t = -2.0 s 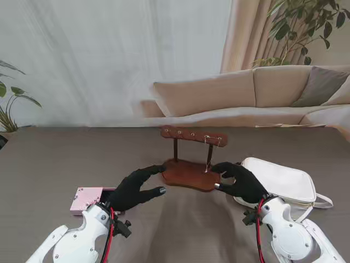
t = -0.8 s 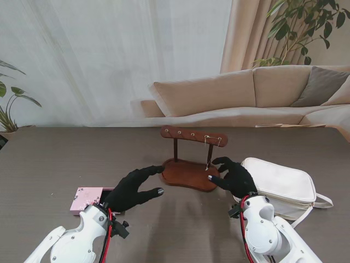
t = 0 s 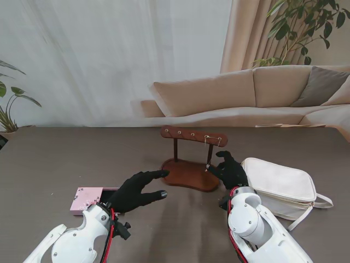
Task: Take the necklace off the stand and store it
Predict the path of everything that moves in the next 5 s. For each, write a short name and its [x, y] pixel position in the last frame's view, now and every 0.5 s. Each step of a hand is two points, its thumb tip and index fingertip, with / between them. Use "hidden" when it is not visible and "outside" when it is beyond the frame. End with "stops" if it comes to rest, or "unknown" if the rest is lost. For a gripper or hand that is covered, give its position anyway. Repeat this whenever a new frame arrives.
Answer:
left hand: [166, 194]/[168, 173] [166, 194]/[169, 173] [166, 195]/[169, 174] [167, 196]/[170, 176] [169, 196]/[171, 177] [170, 197]/[172, 179] [170, 198]/[173, 180] stops
right hand: [207, 166]/[217, 154] [208, 162]/[215, 152] [208, 159]/[214, 150] [208, 157]/[212, 152] [209, 155]/[211, 153] [211, 153]/[212, 151] [212, 151]/[214, 149] [214, 149]/[215, 147] [216, 146]/[218, 144] [218, 143]/[220, 140] [219, 139]/[221, 136]

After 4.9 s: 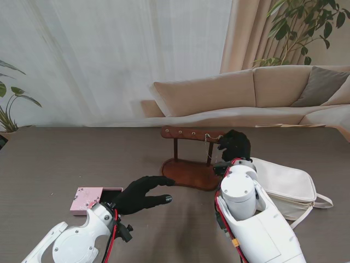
silver necklace: [213, 147] [213, 146] [210, 146] [208, 141] [204, 143] [200, 149] [194, 160] [192, 165] [193, 166] [194, 168] [195, 169]
left hand: [171, 198]/[174, 182] [171, 198]/[174, 182] [171, 199]/[174, 182] [171, 199]/[174, 183] [170, 199]/[173, 183] [157, 196]/[157, 179] [130, 197]/[132, 173] [109, 205]/[113, 178] [95, 211]/[101, 180] [91, 213]/[99, 178] [92, 215]/[101, 181]
right hand: [219, 140]/[221, 137] [218, 136]/[220, 134] [212, 134]/[214, 133] [207, 127]/[209, 125] [204, 126]/[207, 124] [200, 131]/[202, 131] [195, 142]/[197, 144] [191, 149]/[194, 151] [192, 151]/[194, 153] [193, 152]/[195, 153] [194, 152]/[197, 154]

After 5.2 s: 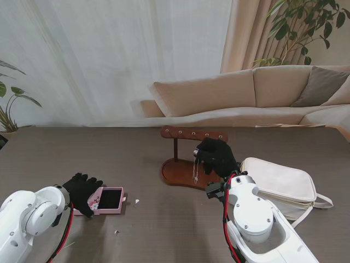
silver necklace: [196, 169] [196, 170] [196, 170] [196, 169] [191, 169] [181, 168] [168, 172] [166, 180] [166, 184] stops
pink jewelry box: [97, 201] [99, 200] [100, 199] [102, 199] [112, 199] [128, 196] [144, 190] [151, 186] stops
left hand: [92, 216]/[102, 182] [94, 216]/[103, 182] [97, 215]/[104, 182] [101, 217]/[105, 182] [110, 218]/[114, 181] [124, 215]/[131, 177] [139, 209]/[147, 171] [145, 207]/[154, 167] [147, 205]/[155, 165] stops
right hand: [195, 152]/[197, 154] [195, 152]/[197, 154] [195, 152]/[197, 154] [195, 152]/[197, 154] [190, 152]/[192, 154] [180, 151]/[181, 153] [166, 155]/[167, 158] [161, 164]/[164, 167] [162, 170]/[164, 167] [162, 173]/[162, 166] [164, 175]/[164, 166]

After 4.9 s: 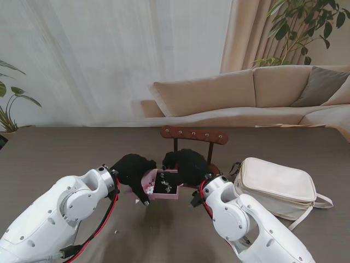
silver necklace: [166, 184] [166, 186] [165, 186] [166, 185] [165, 185] [157, 184] hidden hidden hidden hidden hidden
pink jewelry box: [153, 184] [153, 184] [153, 183] [153, 183] [153, 182] [148, 181] [144, 180] [144, 181] [144, 184] [143, 187] [143, 190]
left hand: [147, 204]/[156, 164] [147, 204]/[155, 164] [147, 204]/[155, 163] [147, 203]/[155, 163] [148, 203]/[155, 162] [149, 202]/[156, 162] [150, 201]/[157, 161] [150, 202]/[157, 162] [150, 205]/[156, 164] [150, 208]/[156, 168] [150, 212]/[156, 170]
right hand: [164, 175]/[164, 165] [166, 173]/[164, 171] [171, 175]/[167, 167] [178, 181]/[176, 172] [178, 183]/[178, 175] [170, 184]/[170, 176] [160, 185]/[160, 177] [161, 181]/[161, 176] [183, 178]/[182, 171] [219, 176]/[219, 163] [252, 179]/[252, 160]

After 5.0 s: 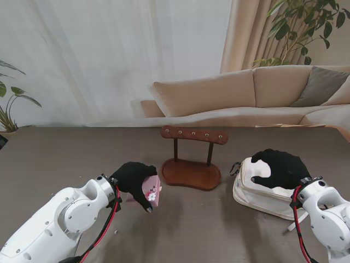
pink jewelry box: [143, 190] [144, 191] [144, 192] [144, 193] [144, 193] [143, 193] [140, 193] [137, 192] [135, 192] stops
white zippered bag: [276, 188] [276, 188] [276, 188] [275, 189] [273, 189] [270, 189] [265, 188] [255, 192] [252, 195] [251, 202] [240, 209]
left hand: [150, 212]/[156, 170] [150, 213]/[157, 172] [151, 214]/[157, 173] [151, 214]/[157, 174] [150, 215]/[157, 174] [149, 215]/[156, 174] [146, 215]/[152, 174] [144, 213]/[149, 173] [142, 213]/[147, 172] stops
right hand: [252, 179]/[252, 160] [268, 201]/[266, 173] [275, 208]/[272, 173] [273, 206]/[270, 171] [273, 200]/[268, 173] [267, 194]/[264, 173] [259, 192]/[255, 175] [248, 196]/[244, 182] [243, 201]/[238, 187] [246, 206]/[242, 194] [236, 212]/[233, 200]

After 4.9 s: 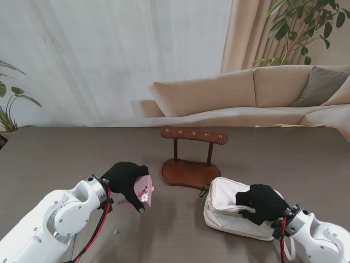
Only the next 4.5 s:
pink jewelry box: [135, 191] [131, 191] [127, 192] [123, 194] [122, 194] [122, 195] [121, 195] [123, 194] [128, 192] [132, 192]
white zippered bag: [244, 209] [223, 211] [202, 210] [193, 210] [191, 210] [191, 210] [191, 209] [191, 207] [191, 206] [192, 199]
left hand: [142, 212]/[148, 170] [139, 212]/[144, 171] [134, 214]/[138, 173] [131, 216]/[135, 174] [129, 216]/[133, 174] [129, 216]/[133, 175] [129, 217]/[133, 175] [131, 216]/[135, 173] [135, 215]/[140, 171] [138, 215]/[145, 170]
right hand: [240, 212]/[237, 199] [218, 214]/[215, 202] [196, 211]/[194, 200] [186, 213]/[183, 203] [186, 213]/[181, 205] [190, 213]/[184, 205] [192, 208]/[187, 200] [190, 194]/[186, 187] [190, 180]/[186, 172] [192, 167]/[188, 160]

